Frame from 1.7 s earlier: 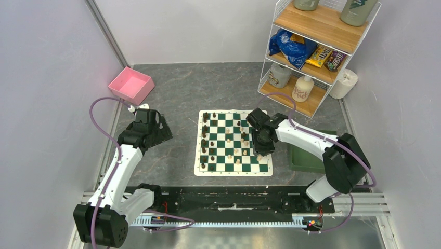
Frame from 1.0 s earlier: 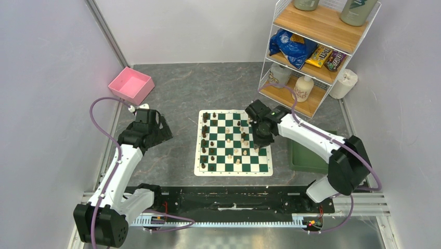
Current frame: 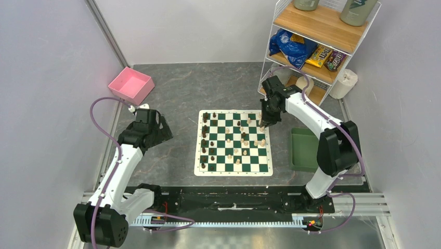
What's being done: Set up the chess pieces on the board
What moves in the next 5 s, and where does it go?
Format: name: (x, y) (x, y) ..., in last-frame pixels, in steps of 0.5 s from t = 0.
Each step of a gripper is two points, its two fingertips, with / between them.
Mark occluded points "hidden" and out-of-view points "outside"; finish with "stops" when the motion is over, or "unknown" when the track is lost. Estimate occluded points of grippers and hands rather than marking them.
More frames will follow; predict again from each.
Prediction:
robot's left gripper: (149, 143)/(169, 135) (149, 143)/(169, 135) (149, 143)/(169, 135) (149, 143)/(169, 135) (149, 143)/(168, 135) (149, 143)/(169, 135) (149, 142)/(168, 134) (154, 140)/(173, 133) (158, 141)/(177, 133) stops
robot's right gripper: (262, 126)/(263, 126) (262, 131)/(263, 131) (262, 133)/(263, 133) (261, 133)/(264, 133) (258, 131)/(267, 131) (258, 121)/(270, 122) (257, 120)/(271, 122) (252, 133)/(262, 133) (252, 133)/(259, 133) (245, 119)/(253, 118) (246, 118)/(253, 118)

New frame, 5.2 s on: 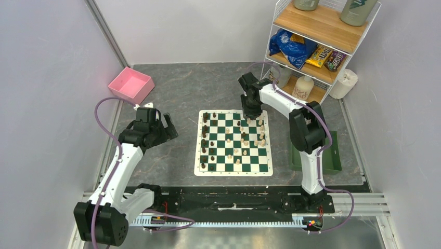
light wooden chess bishop: (249, 121) (249, 121) (257, 127) (262, 145) (261, 149) stops
robot's right gripper: (247, 119)/(252, 118) (249, 119)/(250, 119) (254, 119)/(255, 119) (265, 148)/(266, 148) (262, 148)/(263, 148) (263, 149)/(264, 149) (263, 150)/(266, 150) (260, 141)/(267, 142) (254, 138)/(260, 138) stops

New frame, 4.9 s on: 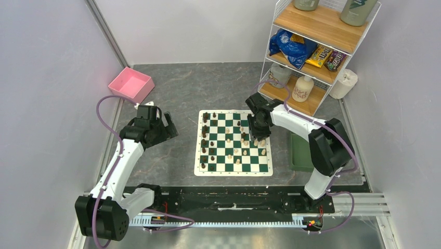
light wooden chess knight: (256, 143) (256, 143) (256, 143) (256, 143) (254, 143) (259, 151) (264, 158) stops
robot's right gripper: (253, 140)/(258, 140) (254, 140)/(257, 140) (255, 140)/(257, 140) (255, 141)/(257, 140) (255, 141)/(255, 141) (259, 150)/(259, 150) (264, 156)/(264, 156) (263, 156)/(264, 156) (264, 156)/(265, 156) (262, 157)/(267, 156) (256, 144)/(263, 144)

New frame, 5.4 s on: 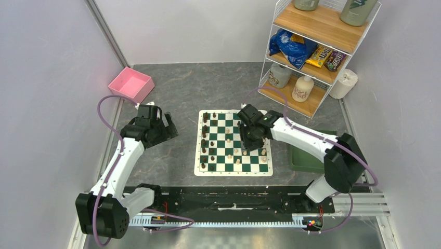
light wooden chess rook: (238, 162) (238, 162) (238, 162) (240, 162) (258, 167) (264, 167) stops
robot's right gripper: (242, 150)/(249, 150) (235, 162)/(242, 161) (235, 161)/(239, 160) (240, 160)/(242, 160) (259, 166)/(261, 166) (264, 166)/(266, 166) (263, 165)/(265, 165) (263, 166)/(265, 166) (262, 164)/(267, 164) (252, 150)/(259, 149) (239, 129)/(245, 129)

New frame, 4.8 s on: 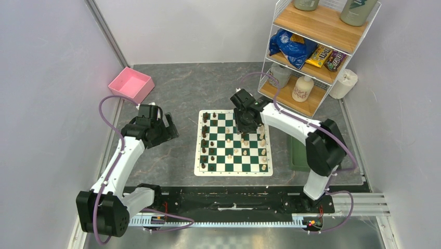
light wooden chess pawn: hidden (242, 129) (242, 129) (242, 129) (246, 124) (253, 117) (252, 116) (252, 116) (252, 116) hidden hidden
robot's right gripper: (239, 132)/(245, 131) (240, 127)/(245, 126) (239, 127)/(243, 127) (241, 127)/(242, 126) (246, 121)/(247, 121) (251, 113)/(252, 113) (252, 113)/(253, 113) (251, 114)/(253, 114) (250, 114)/(255, 114) (241, 111)/(248, 110) (225, 123)/(232, 122)

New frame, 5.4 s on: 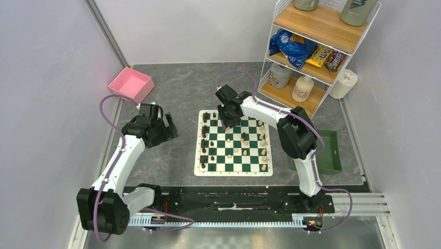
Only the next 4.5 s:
light wooden chess pawn: (227, 131) (227, 131) (227, 131) (248, 121) (252, 122) (252, 123) (252, 123) (252, 123) hidden hidden
robot's right gripper: (225, 128)/(230, 126) (226, 129)/(229, 128) (228, 129)/(229, 128) (248, 116)/(249, 116) (251, 120)/(252, 120) (252, 121)/(253, 121) (252, 121)/(254, 121) (247, 118)/(254, 118) (240, 135)/(246, 134) (241, 138)/(246, 137)

